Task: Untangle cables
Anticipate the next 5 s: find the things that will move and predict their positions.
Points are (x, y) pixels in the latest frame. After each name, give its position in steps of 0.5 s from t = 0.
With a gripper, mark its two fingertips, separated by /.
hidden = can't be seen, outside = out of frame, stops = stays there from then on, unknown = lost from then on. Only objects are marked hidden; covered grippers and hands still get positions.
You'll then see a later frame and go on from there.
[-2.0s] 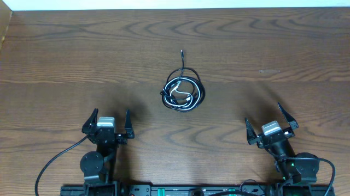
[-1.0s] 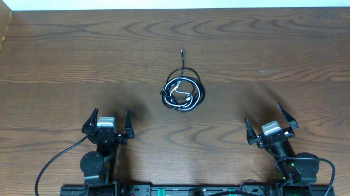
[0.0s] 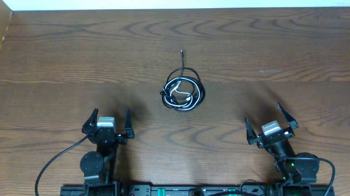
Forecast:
robot's left gripper: (99, 110)/(128, 111) (99, 110)/(128, 111) (99, 110)/(128, 111) (99, 110)/(128, 111) (100, 110)/(129, 111) (101, 110)/(129, 111) (100, 105)/(129, 106) (99, 90)/(128, 90) (110, 71)/(138, 71) (128, 62)/(153, 62) (142, 64)/(162, 63)
robot's right gripper: (247, 118)/(275, 104) (247, 118)/(275, 104) (247, 118)/(275, 104) (247, 118)/(275, 104) (247, 117)/(276, 104) (247, 117)/(276, 104) (248, 115)/(279, 102) (249, 100)/(279, 84) (243, 81)/(268, 67) (233, 67)/(251, 56) (231, 68)/(246, 61)

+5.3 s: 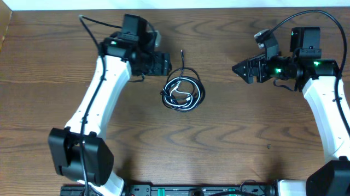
black cable: (183, 89) (183, 89) (183, 89) (183, 89) (183, 89) (186, 89) (188, 90) (191, 90) (188, 86) (185, 81) (190, 85)
white cable: (182, 93) (182, 93) (182, 93) (182, 93) (182, 93) (183, 88) (185, 83) (186, 77) (185, 74) (184, 70) (183, 84)
robot's left gripper: (151, 70)/(172, 69) (162, 86)/(181, 86) (170, 93)/(187, 94) (174, 90)/(189, 92) (170, 91)/(179, 92) (173, 91)/(174, 91) (178, 43)/(179, 43) (187, 38)/(188, 37) (180, 34)/(181, 34) (181, 34)/(182, 34) (178, 48)/(179, 48)
robot's right gripper: (233, 68)/(250, 62) (235, 71)/(251, 66) (235, 71)/(252, 66) (235, 71)/(253, 66) (235, 71)/(253, 66) (235, 70)/(253, 64) (232, 65)/(249, 60) (208, 70)/(222, 62) (205, 72)/(220, 66) (196, 78)/(210, 75) (201, 76)/(216, 74)

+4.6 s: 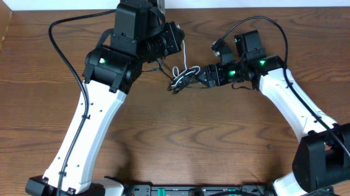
black cable: (185, 81) (191, 87) (190, 97) (190, 100) (190, 100) (190, 100) (190, 100) (190, 100) (188, 101) (190, 91) (192, 78)
white cable: (184, 70) (183, 87) (185, 104) (186, 108) (186, 108) (186, 108) (186, 108) (186, 108) (182, 110) (183, 98) (186, 84)
robot's left gripper: (181, 34)/(182, 34) (177, 55)/(178, 55) (161, 72)/(182, 70) (168, 92)/(188, 95) (176, 105)/(193, 109) (181, 113)/(197, 118) (183, 115)/(198, 120) (185, 116)/(197, 121) (189, 119)/(191, 120) (189, 101)/(190, 101) (190, 77)/(190, 77)
robot's right gripper: (196, 78)/(210, 74) (206, 75)/(221, 72) (217, 73)/(234, 73) (219, 74)/(238, 74) (226, 73)/(245, 74) (226, 73)/(245, 74) (226, 73)/(245, 74) (226, 73)/(245, 74) (226, 73)/(246, 74) (224, 71)/(243, 72) (203, 65)/(217, 64)

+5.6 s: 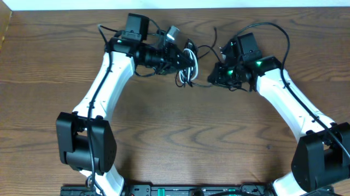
black cable: (195, 62) (185, 55) (186, 55) (196, 68) (203, 80) (202, 84) (201, 83) (196, 85) (196, 85) (195, 85) (193, 83)
white cable: (188, 66) (160, 48) (144, 46) (145, 62) (151, 75) (157, 71) (169, 52) (166, 48) (166, 48) (164, 46) (163, 47)
robot's left gripper: (192, 64)/(193, 63) (144, 39)/(144, 39) (130, 39)/(131, 38) (115, 61)/(116, 61) (104, 71)/(105, 71) (156, 61)/(157, 61) (168, 35)/(169, 35) (168, 29)/(169, 29) (168, 28)/(168, 28) (165, 27)/(166, 26) (165, 27)/(166, 26)
robot's right gripper: (211, 80)/(212, 80) (256, 82)/(256, 82) (278, 86)/(278, 86) (315, 98)/(315, 98) (299, 90)/(299, 90) (253, 75)/(274, 79) (222, 62)/(240, 58) (181, 66)/(192, 55) (184, 58)/(196, 50) (176, 66)/(186, 57) (180, 59)/(194, 51)

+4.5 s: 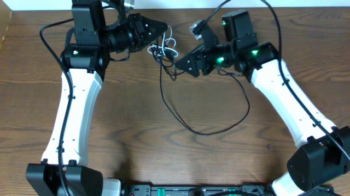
black cable: (195, 85) (193, 83) (192, 81) (190, 79) (189, 77) (195, 74) (202, 73) (198, 77) (195, 81) (193, 83) (192, 81)
white cable: (164, 46) (163, 47) (162, 47) (161, 47) (160, 47) (169, 42) (173, 45) (170, 49) (168, 54) (168, 55) (174, 48)
robot's left gripper: (165, 27)/(166, 26) (165, 27)/(166, 26) (165, 26)/(166, 26) (165, 29)/(166, 28) (165, 29)/(166, 28) (161, 28)/(161, 27) (122, 54)/(123, 53) (124, 64)/(125, 64) (140, 52)/(141, 52) (151, 35)/(151, 35) (148, 19)/(149, 20)
robot's right gripper: (176, 66)/(186, 57) (180, 59)/(194, 51) (171, 69)/(180, 63) (187, 56)/(190, 56) (180, 46)/(191, 44) (208, 45)/(208, 45) (256, 61)/(256, 61) (257, 71)/(257, 71) (269, 78)/(269, 78) (270, 77)/(270, 77) (268, 74)/(268, 74)

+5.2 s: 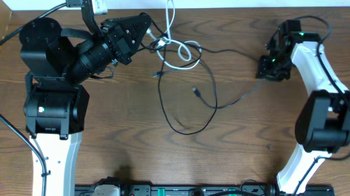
black cable: (191, 81) (182, 93) (185, 93) (188, 94) (195, 92) (202, 91) (209, 88) (202, 95) (195, 102) (197, 103) (197, 103)
white cable: (176, 46) (176, 54) (178, 56) (180, 57) (188, 52) (195, 55) (167, 71) (147, 74) (136, 76) (147, 74) (149, 75)
robot's left gripper: (148, 18)/(149, 18) (170, 22)/(170, 22) (173, 22)/(174, 22) (174, 23)/(174, 23) (177, 29)/(177, 29) (137, 51)/(138, 51) (109, 60)/(111, 60) (95, 60)/(96, 59) (131, 49)/(132, 49) (148, 46)/(149, 46) (152, 48)/(153, 47)
robot's right gripper: (255, 77)/(265, 80) (240, 50)/(262, 49) (206, 57)/(217, 43) (191, 63)/(199, 47) (200, 49)/(200, 49) (251, 57)/(251, 57) (283, 68)/(283, 68) (269, 70)/(269, 70) (231, 74)/(255, 70) (197, 66)/(215, 57) (173, 79)/(184, 67)

